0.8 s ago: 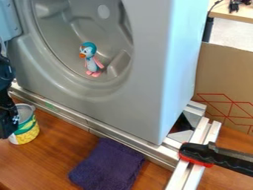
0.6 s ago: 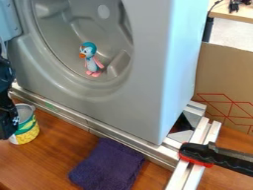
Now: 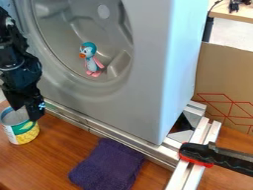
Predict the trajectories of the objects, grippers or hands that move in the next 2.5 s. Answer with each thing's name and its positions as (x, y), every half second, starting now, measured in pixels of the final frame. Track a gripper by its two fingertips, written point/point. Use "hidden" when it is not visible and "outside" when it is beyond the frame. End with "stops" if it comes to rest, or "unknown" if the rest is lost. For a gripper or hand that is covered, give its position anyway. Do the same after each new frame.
green and yellow corn can: (20, 124) (20, 124) (20, 124) (17, 128) (14, 143) (13, 151)
black robot gripper: (34, 121)/(16, 110) (43, 110)/(24, 98) (40, 111)/(23, 100) (36, 118)/(17, 109) (34, 131)/(12, 123) (33, 133)/(10, 127)

